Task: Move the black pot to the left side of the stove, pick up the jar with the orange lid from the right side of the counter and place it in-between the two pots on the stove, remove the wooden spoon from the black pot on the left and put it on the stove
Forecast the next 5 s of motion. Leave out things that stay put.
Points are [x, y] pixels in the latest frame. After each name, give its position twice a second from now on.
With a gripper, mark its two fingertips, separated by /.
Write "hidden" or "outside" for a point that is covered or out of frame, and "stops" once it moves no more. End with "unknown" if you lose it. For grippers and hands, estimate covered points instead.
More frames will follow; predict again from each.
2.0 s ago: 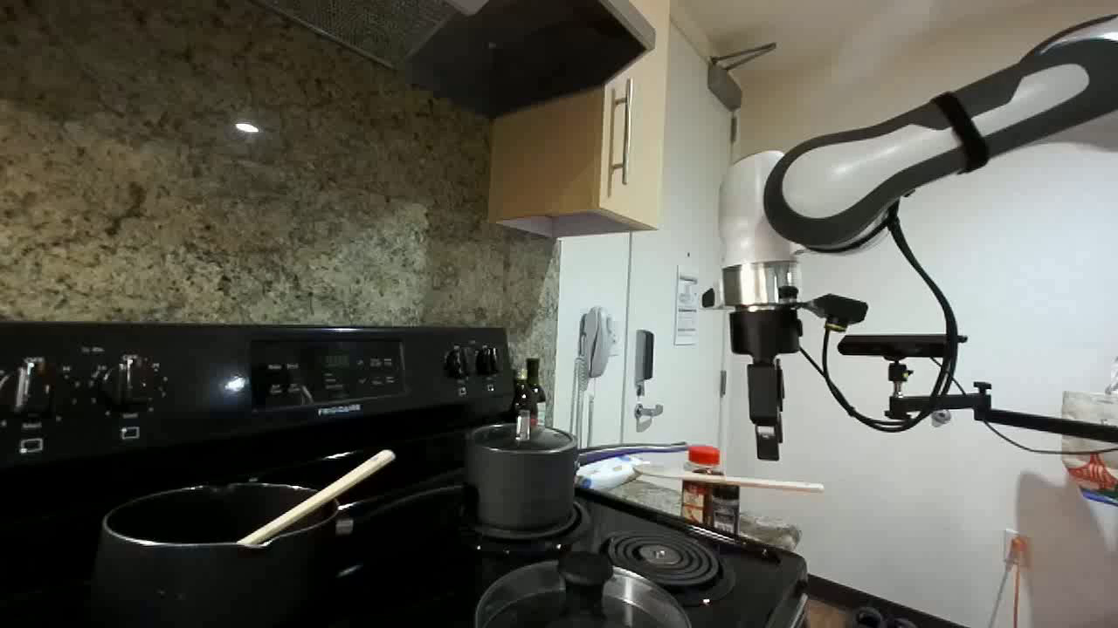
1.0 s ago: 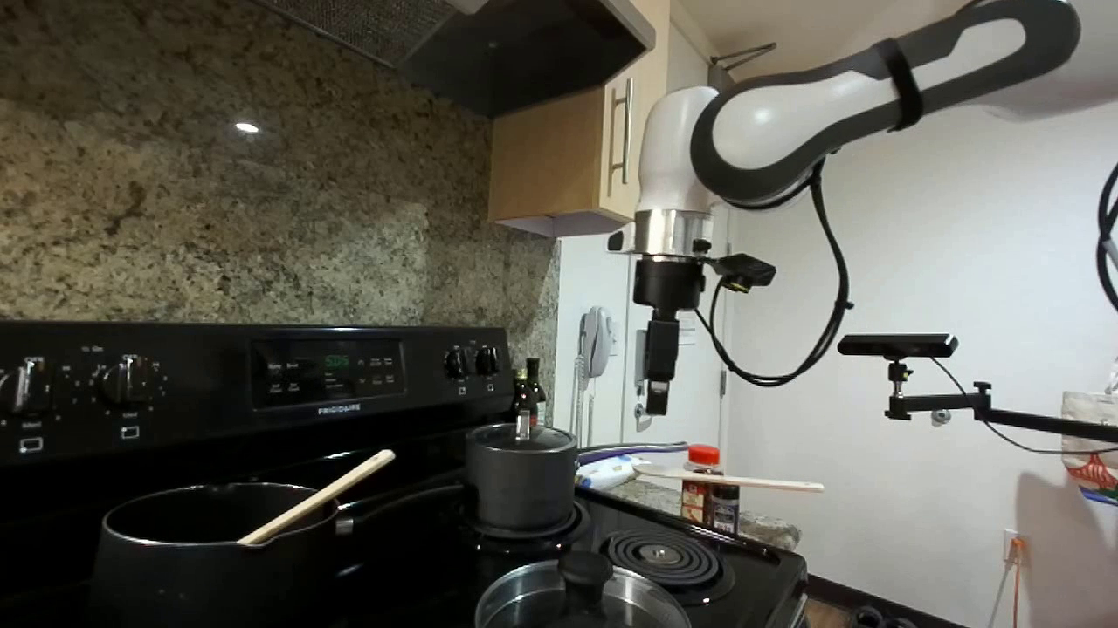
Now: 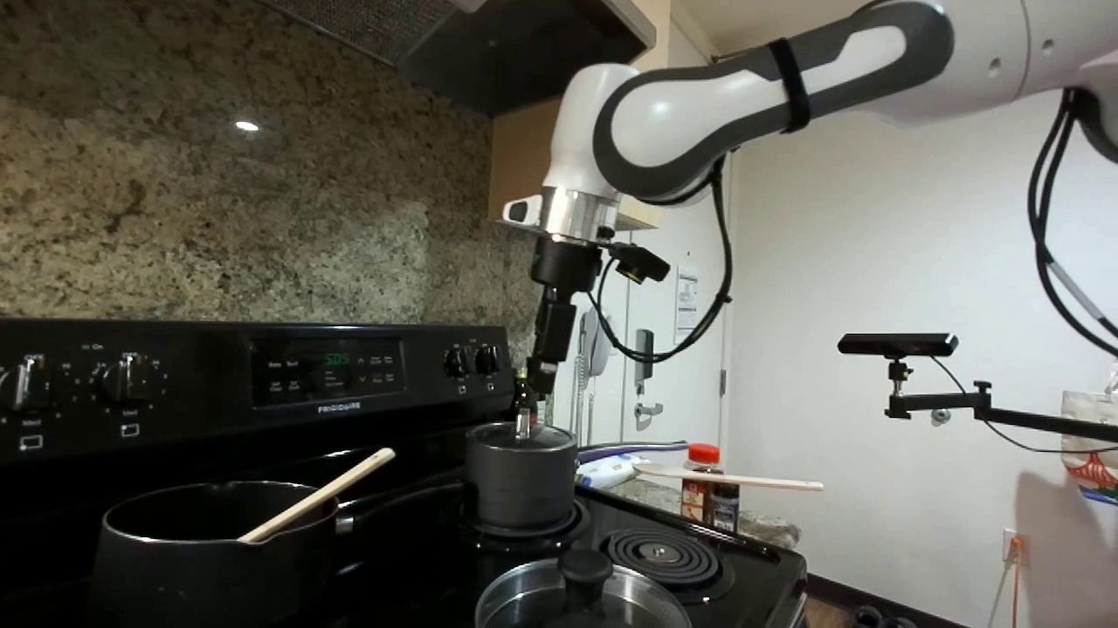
black saucepan: [227, 558] [227, 558] [227, 558] [227, 558] [227, 558] [227, 558] [227, 558] [222, 558] [178, 561] [147, 571] [152, 575]
wooden spoon: [293, 513] [293, 513] [293, 513] [293, 513] [293, 513] [293, 513] [293, 513] [289, 513] [245, 514] [219, 529] [227, 534]
gripper: [542, 369]/[544, 394] [433, 393]/[443, 423] [424, 397]/[433, 428] [400, 434]/[413, 469] [407, 472]/[421, 503] [416, 474]/[427, 502] [398, 505]/[415, 527] [400, 517]/[408, 525] [376, 505]/[379, 508] [364, 523]/[368, 526] [378, 533]/[382, 535]

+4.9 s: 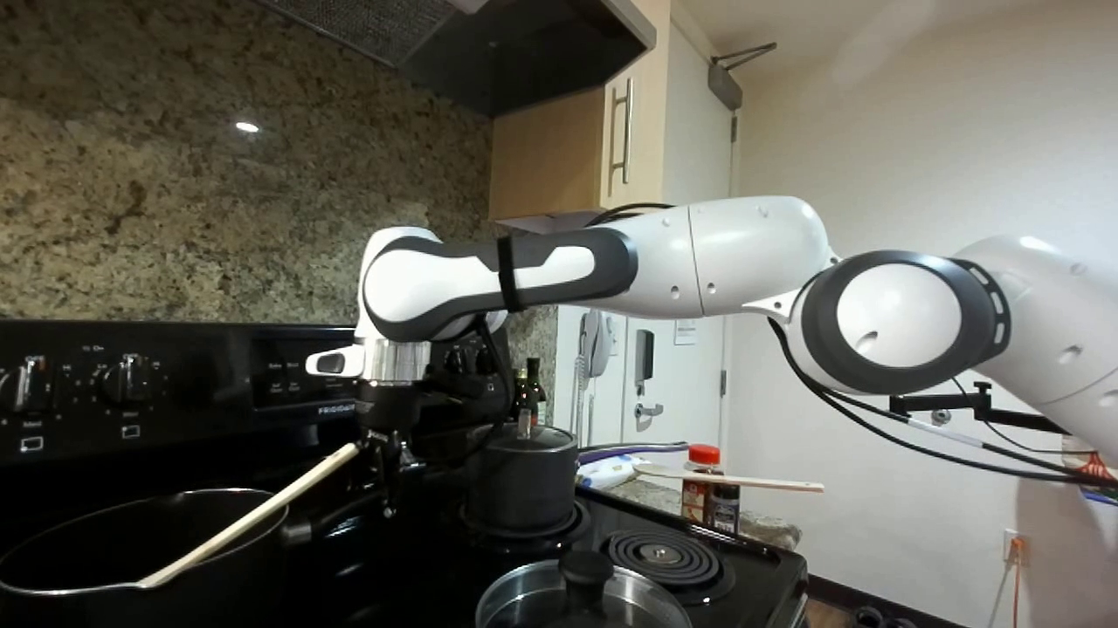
black saucepan: [154, 574] [137, 580] [131, 585] stops
wooden spoon: [229, 532] [213, 544] [203, 553] stops
gripper: [378, 532]/[381, 534] [370, 540]/[374, 542] [363, 549]/[367, 551] [365, 546]/[377, 551] [364, 523]/[397, 539] [384, 475]/[425, 490] [430, 427]/[452, 437] [439, 412]/[446, 424] [489, 383]/[476, 393] [544, 427]/[518, 440] [551, 430]/[524, 443]

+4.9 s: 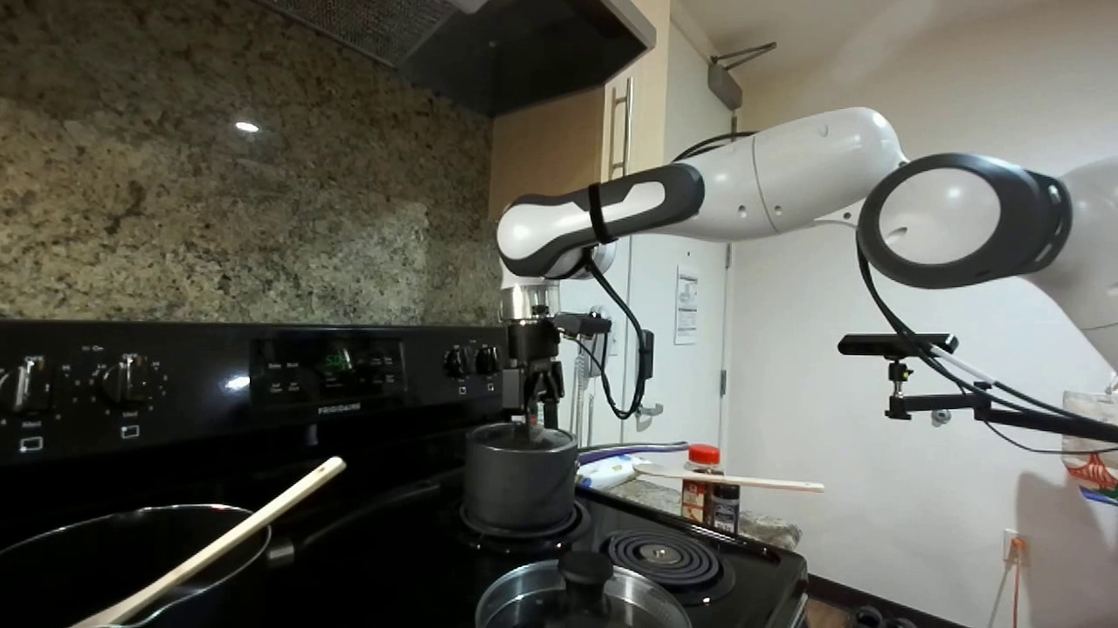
gripper: [552, 429]/[525, 442] [572, 410]/[545, 425] [635, 428]/[604, 434] [634, 432]/[603, 437] [662, 423]/[632, 428] [694, 425]/[664, 428] [709, 427]/[677, 429] [695, 428]/[661, 430] [704, 439]/[667, 440] [721, 434]/[683, 434] [720, 438]/[684, 439]

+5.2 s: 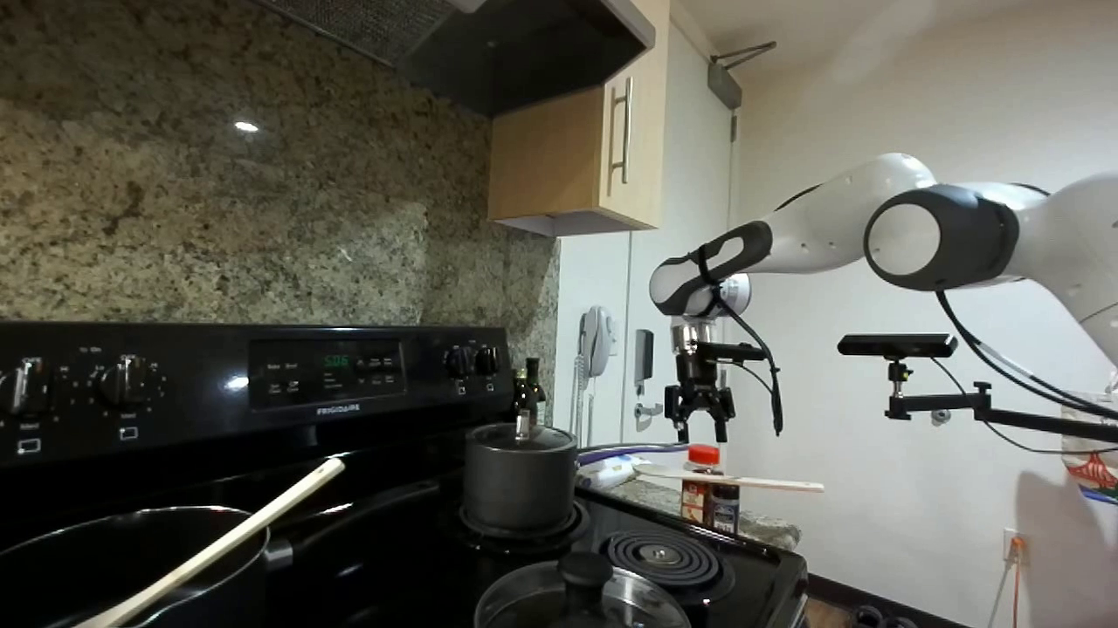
spice jar with orange lid: [702, 487] [702, 487] [702, 484] [703, 466] [704, 448] [704, 411] [705, 373] [713, 355] [730, 337] [743, 335] [720, 328]
gripper: [722, 442]/[686, 444] [718, 454]/[686, 456] [721, 463]/[699, 466] [723, 459]/[701, 462] [721, 413]/[700, 414] [720, 397]/[699, 398] [725, 336]/[708, 339] [724, 342]/[708, 345] [748, 315]/[732, 317] [772, 307]/[756, 308] [746, 299]/[735, 301]

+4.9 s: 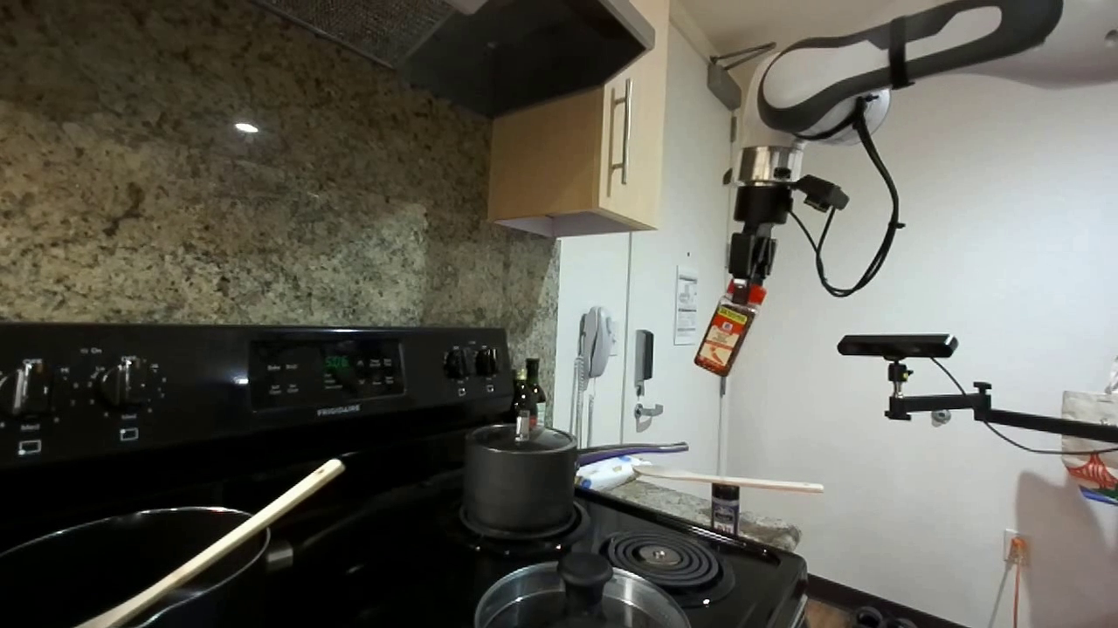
spice jar with orange lid: [728, 330] [670, 316] [666, 314] [603, 314] [576, 326] [530, 357] [480, 391] [477, 444] [473, 498] [500, 494] [508, 502]
gripper: [753, 303]/[741, 305] [687, 285]/[683, 288] [681, 283]/[679, 286] [612, 276]/[619, 280] [584, 292]/[594, 298] [500, 323]/[516, 331] [475, 355]/[491, 367] [488, 395]/[506, 407] [478, 450]/[492, 466] [518, 454]/[534, 471] [510, 447]/[534, 465]

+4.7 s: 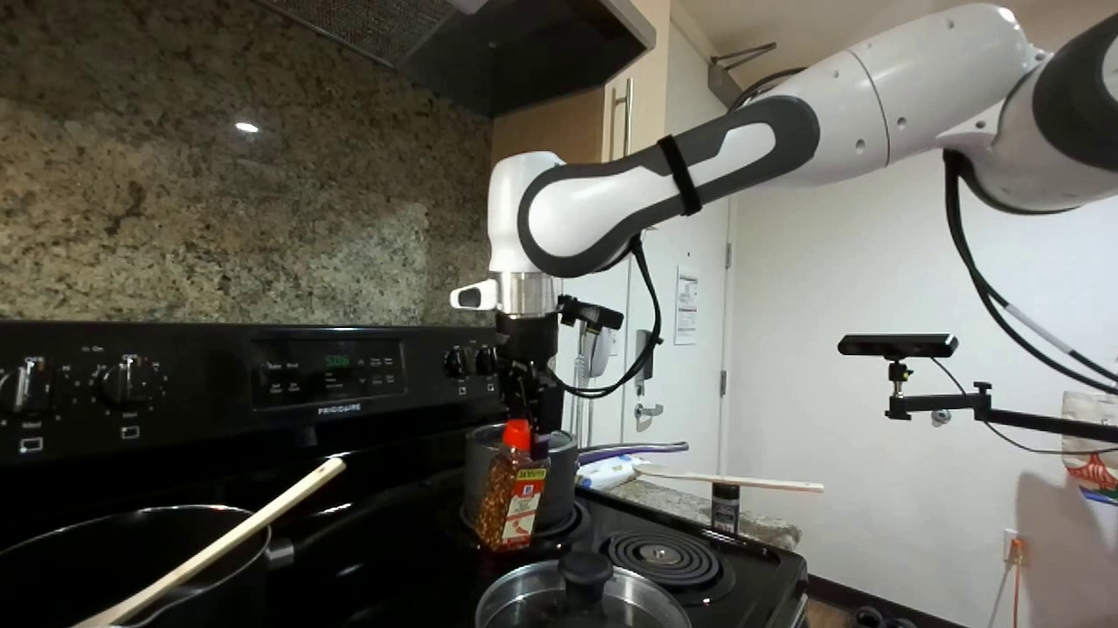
spice jar with orange lid: [514, 487] [506, 509] [498, 532] stops
gripper: [521, 441]/[539, 459] [504, 460]/[530, 478] [498, 480]/[526, 498] [491, 478]/[527, 499] [479, 453]/[516, 476] [455, 407]/[476, 422] [453, 382]/[467, 400] [398, 375]/[423, 402] [356, 381]/[382, 413] [295, 442]/[328, 484] [295, 466]/[329, 510]

